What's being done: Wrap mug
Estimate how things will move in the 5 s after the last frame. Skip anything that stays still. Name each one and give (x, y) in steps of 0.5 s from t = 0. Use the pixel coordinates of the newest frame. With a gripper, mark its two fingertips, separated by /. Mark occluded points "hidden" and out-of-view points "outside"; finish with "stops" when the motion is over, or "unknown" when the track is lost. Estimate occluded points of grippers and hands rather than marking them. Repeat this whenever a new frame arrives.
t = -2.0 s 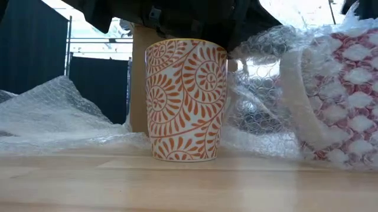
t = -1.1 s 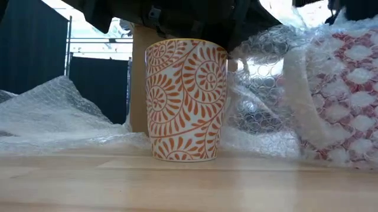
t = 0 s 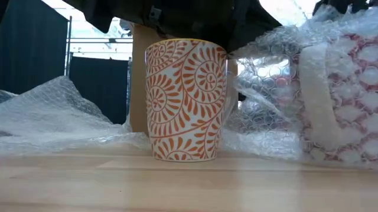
red lattice mug: (345, 99) (345, 99) (352, 98) (346, 98) (349, 97) (346, 98) (341, 99) (341, 99) (340, 99) (338, 99) (336, 98)
bubble wrap sheet: (307, 97) (307, 97) (310, 92) (307, 89) (308, 87) (308, 88) (307, 90) (307, 89) (308, 87) (309, 86) (311, 85)
left gripper: (307, 44)/(298, 50) (307, 44)/(298, 50) (304, 42)/(295, 48) (275, 37)/(260, 38) (279, 33)/(266, 38) (290, 32)/(279, 38) (299, 39)/(290, 44) (301, 40)/(292, 46) (304, 41)/(295, 47) (306, 44)/(299, 49) (309, 47)/(303, 52)
right gripper: (328, 38)/(348, 38) (328, 38)/(348, 38) (316, 44)/(337, 44) (319, 41)/(337, 41) (324, 37)/(341, 37) (322, 38)/(340, 38) (319, 41)/(337, 41) (319, 40)/(337, 40) (319, 39)/(337, 39) (320, 37)/(338, 37) (321, 36)/(339, 36)

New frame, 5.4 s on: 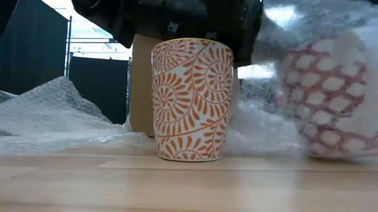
red lattice mug: (334, 98) (330, 98) (332, 101) (337, 101) (341, 101) (341, 102) (343, 106) (347, 104) (349, 105) stops
bubble wrap sheet: (312, 84) (312, 84) (312, 85) (313, 85) (314, 87) (316, 90) (322, 101) (325, 103) (326, 106) stops
right gripper: (322, 35)/(340, 35) (323, 29)/(342, 29) (318, 23)/(340, 23) (316, 29)/(340, 29) (316, 29)/(340, 29) (322, 31)/(344, 31) (334, 51)/(351, 51) (334, 54)/(351, 54) (335, 59)/(351, 59) stops

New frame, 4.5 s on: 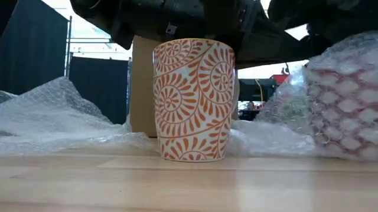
orange floral mug: (194, 99) (194, 99) (194, 99) (194, 99) (194, 99) (193, 98) (174, 92) (70, 52) (13, 99) stops
left gripper: (311, 50)/(307, 55) (311, 49)/(307, 55) (311, 49)/(307, 55) (248, 56)/(235, 61) (184, 62)/(162, 68) (172, 79)/(159, 79) (168, 74)/(157, 74) (60, 26)/(50, 26) (6, 78)/(0, 79) (21, 62)/(0, 65) outside
right gripper: (337, 65)/(351, 65) (337, 62)/(351, 62) (334, 59)/(348, 59) (329, 59)/(343, 59) (324, 59)/(337, 59) (320, 59)/(332, 59) (320, 59)/(332, 59) (321, 59)/(333, 59) stops

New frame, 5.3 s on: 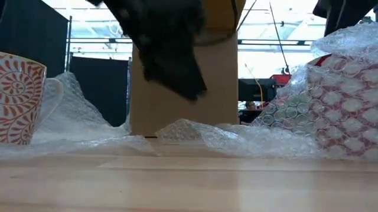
red lattice mug: (351, 106) (351, 106) (351, 106) (342, 105) (326, 104) (311, 102) (293, 101) (286, 99) (294, 98) (291, 99) (283, 100)
bubble wrap sheet: (327, 107) (327, 107) (326, 108) (320, 103) (309, 96) (298, 88) (289, 88) (282, 88) (286, 91) (286, 93) (280, 91)
left gripper: (206, 92)/(194, 101) (214, 112)/(203, 118) (222, 132)/(212, 135) (236, 113)/(226, 118) (255, 68)/(245, 78) (274, 24)/(263, 38) (276, 39)/(265, 51) (271, 53)/(260, 62) (261, 60)/(253, 69) (266, 56)/(257, 65) (273, 49)/(264, 58)
right gripper: (327, 59)/(338, 59) (336, 59)/(348, 59) (345, 59)/(357, 59) (344, 58)/(357, 58) (338, 55)/(351, 55) (331, 53)/(346, 53) (307, 47)/(320, 47) (288, 44)/(299, 44) (289, 41)/(301, 41) (303, 43)/(316, 43) (300, 48)/(315, 48)

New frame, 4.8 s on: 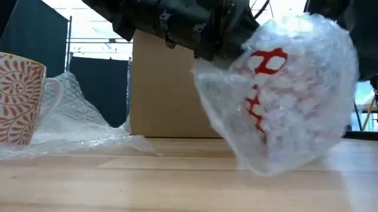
red lattice mug: (285, 100) (280, 101) (278, 102) (278, 102) (279, 102) (282, 101) (284, 99) (285, 97) (286, 97) (285, 98) (282, 97)
bubble wrap sheet: (279, 91) (281, 91) (282, 91) (282, 91) (279, 88) (272, 80) (278, 75) (290, 75) (298, 78) (302, 81) (304, 87)
left gripper: (269, 50)/(260, 59) (280, 48)/(269, 57) (286, 47)/(275, 56) (287, 47)/(275, 56) (273, 37)/(261, 44) (236, 11)/(224, 15) (241, 1)/(227, 1) (260, 0)/(245, 0) outside (289, 4)/(273, 28) (286, 20)/(267, 37)
right gripper: (307, 47)/(322, 47) (291, 49)/(305, 49) (281, 50)/(295, 50) (284, 51)/(299, 51) (291, 51)/(305, 51) (294, 50)/(309, 50) (298, 47)/(313, 49) (304, 43)/(320, 47) (308, 39)/(326, 43) (308, 35)/(325, 38) (297, 35)/(315, 35)

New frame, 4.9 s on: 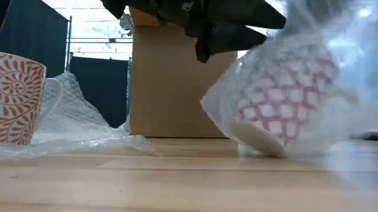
red lattice mug: (284, 98) (276, 94) (260, 97) (260, 98) (261, 99) (266, 99) (269, 99) (272, 100) (274, 100) stops
bubble wrap sheet: (304, 85) (304, 91) (298, 95) (297, 95) (295, 93) (297, 90) (298, 88) (300, 92) stops
left gripper: (286, 22)/(267, 38) (288, 11)/(269, 29) (273, 31)/(254, 50) (269, 39)/(251, 57) (267, 45)/(249, 61) (262, 21)/(240, 45) (266, 7)/(244, 33) (271, 28)/(249, 45) (268, 45)/(248, 56) stops
right gripper: (298, 35)/(316, 35) (292, 32)/(310, 35) (281, 47)/(295, 47) (272, 47)/(287, 47) (268, 48)/(283, 48) (268, 50)/(283, 50) (266, 50)/(281, 50) (271, 48)/(286, 48) (280, 40)/(295, 40) (281, 35)/(298, 35) (278, 35)/(298, 35)

